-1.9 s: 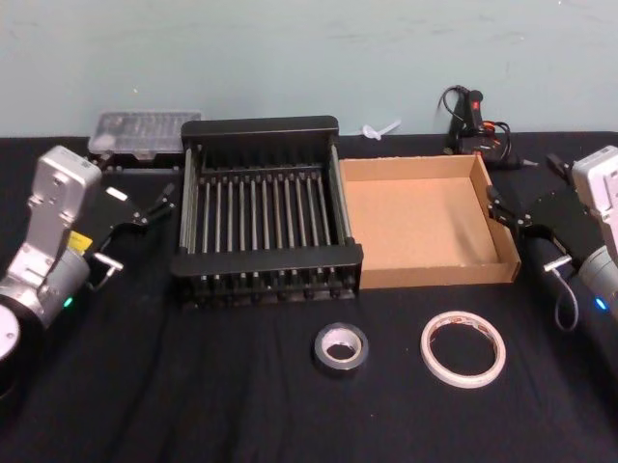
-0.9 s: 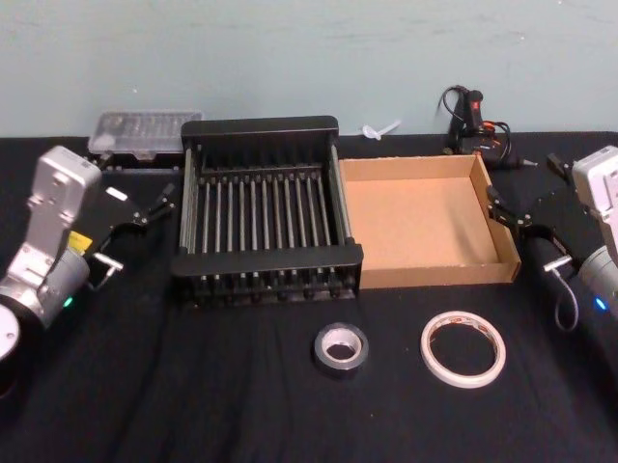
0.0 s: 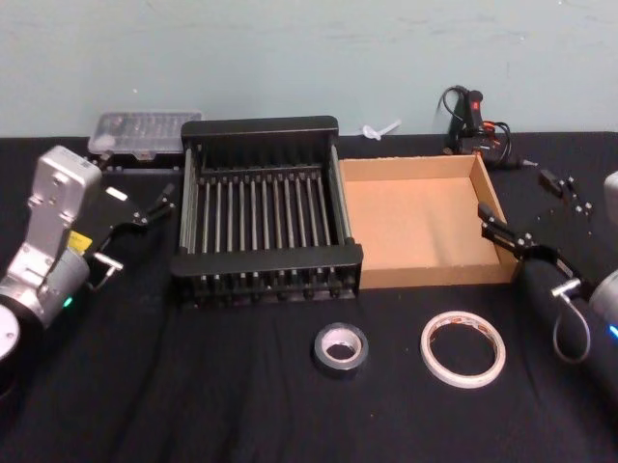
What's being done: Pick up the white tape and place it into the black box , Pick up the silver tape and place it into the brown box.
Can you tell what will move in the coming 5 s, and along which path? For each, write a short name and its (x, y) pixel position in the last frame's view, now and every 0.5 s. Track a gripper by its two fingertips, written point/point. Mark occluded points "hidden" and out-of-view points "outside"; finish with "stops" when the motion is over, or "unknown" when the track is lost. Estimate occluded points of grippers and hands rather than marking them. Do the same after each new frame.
robot's right gripper: (481, 205)/(538, 177) (475, 255)/(529, 226) (477, 300)/(530, 272) (473, 324)/(523, 298) (466, 335)/(513, 308) (462, 336)/(509, 309) (457, 331)/(504, 304) (453, 334)/(499, 307) (453, 336)/(499, 309) (453, 336)/(499, 308) (457, 333)/(493, 310)

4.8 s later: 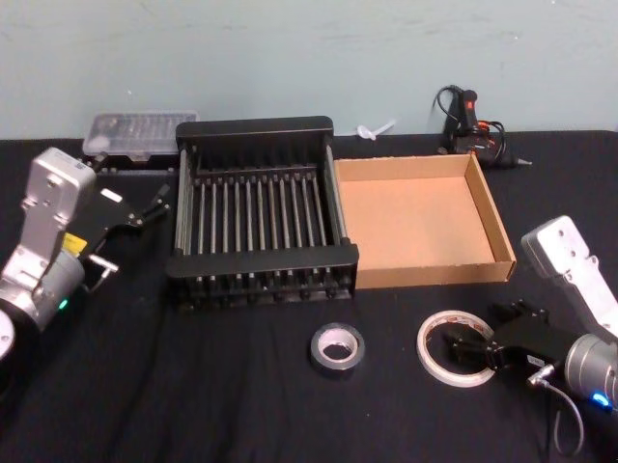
white tape roll: (459, 348) (458, 349) (457, 350) (457, 345) (466, 302) (450, 239) (418, 164) (353, 146) (290, 149) (272, 176) (277, 210)
robot's right gripper: (454, 335)/(498, 308) (463, 329)/(488, 314) (475, 324)/(481, 321) (476, 320)/(482, 317) (484, 288)/(490, 284) (495, 207)/(501, 204) (445, 129)/(451, 125) (364, 109)/(369, 105) (305, 121)/(309, 117) (291, 138)/(296, 134) (286, 140)/(299, 127)

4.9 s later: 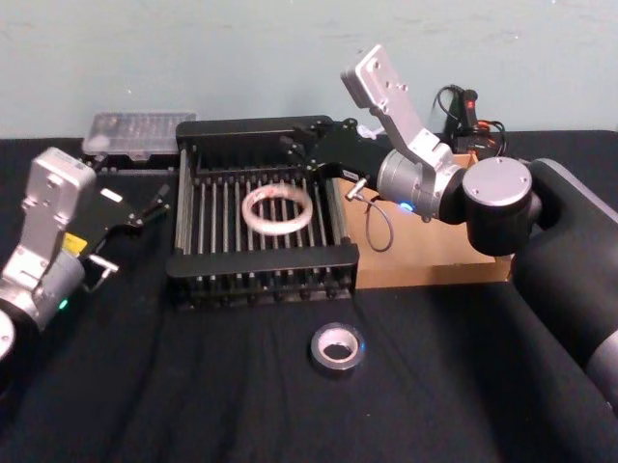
robot's right gripper: (288, 139)/(299, 129) (278, 146)/(306, 120) (273, 152)/(312, 115) (298, 157)/(337, 121) (350, 183)/(393, 147) (383, 237)/(426, 199) (367, 292)/(407, 251) (341, 328)/(376, 283) (332, 341)/(366, 296) stops

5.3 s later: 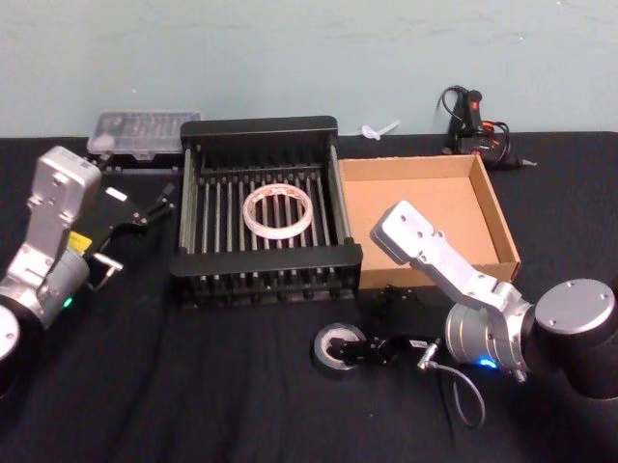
silver tape roll: (341, 350) (342, 348) (343, 345) (338, 340) (349, 298) (381, 210) (405, 158) (408, 163) (401, 184) (403, 200) (406, 210)
robot's right gripper: (333, 342)/(366, 300) (341, 332)/(358, 310) (349, 324)/(354, 318) (345, 319)/(350, 312) (354, 282)/(359, 274) (393, 190)/(400, 184) (428, 132)/(436, 127) (423, 146)/(430, 142) (413, 170)/(420, 166) (413, 173)/(419, 169) (401, 177)/(428, 162)

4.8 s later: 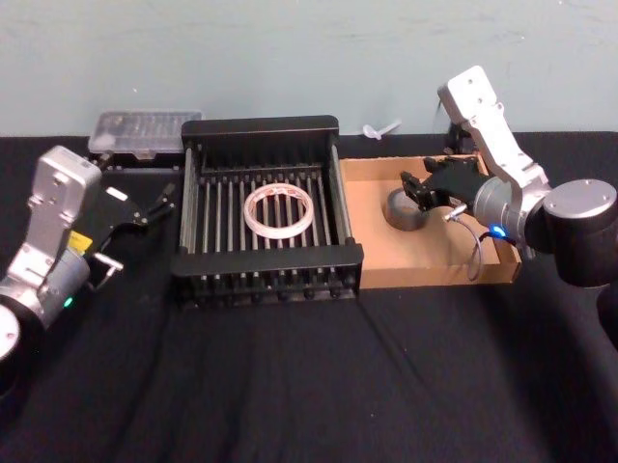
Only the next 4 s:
robot's right gripper: (406, 175)/(424, 165) (395, 180)/(434, 158) (392, 182)/(438, 157) (400, 162)/(450, 137) (421, 192)/(475, 165) (435, 228)/(489, 203) (428, 229)/(481, 205) stops

